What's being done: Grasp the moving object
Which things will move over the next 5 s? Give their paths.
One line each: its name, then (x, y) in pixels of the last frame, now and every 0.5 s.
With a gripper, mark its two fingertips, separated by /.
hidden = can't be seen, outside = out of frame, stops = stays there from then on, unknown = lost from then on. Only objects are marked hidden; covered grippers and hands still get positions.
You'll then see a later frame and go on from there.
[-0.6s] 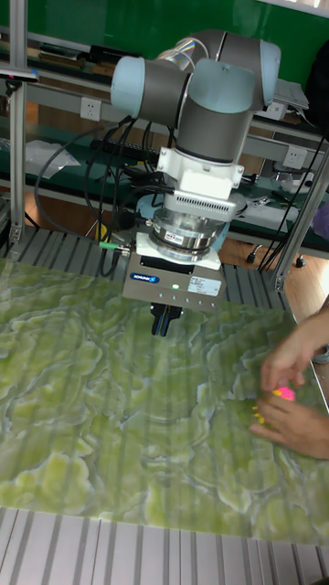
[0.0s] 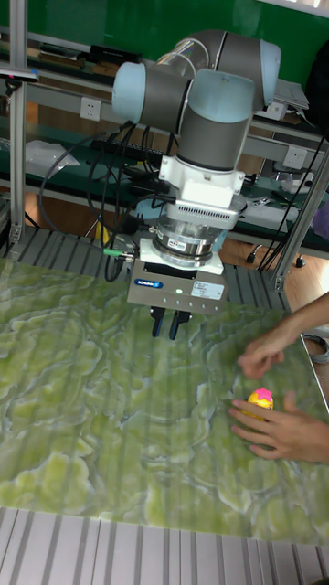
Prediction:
yellow toy octopus with pink hat: (258, 407) (255, 408) (253, 409) (251, 409) (249, 410) (247, 411) (246, 412) (244, 413) (243, 414) (242, 416) (241, 417)
robot gripper: (155, 337)/(172, 339) (157, 343)/(184, 346) (160, 350)/(195, 352) (164, 358)/(206, 361) (176, 377)/(217, 380) (200, 392)/(241, 395) (227, 407)/(269, 409) (229, 411)/(273, 416) (224, 412)/(270, 420) (223, 413)/(266, 422) (224, 415)/(259, 424)

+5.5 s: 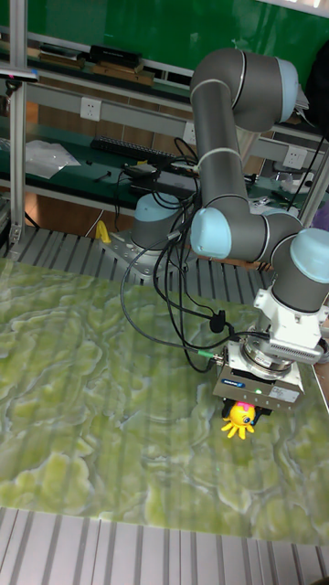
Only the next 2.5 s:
yellow toy octopus with pink hat: (240, 418) (238, 412) (212, 390) (190, 373) (184, 370) (178, 367)
robot gripper: (225, 417)/(253, 425) (223, 412)/(252, 419) (195, 391)/(226, 396) (172, 376)/(204, 379) (166, 373)/(198, 376) (160, 371)/(193, 373)

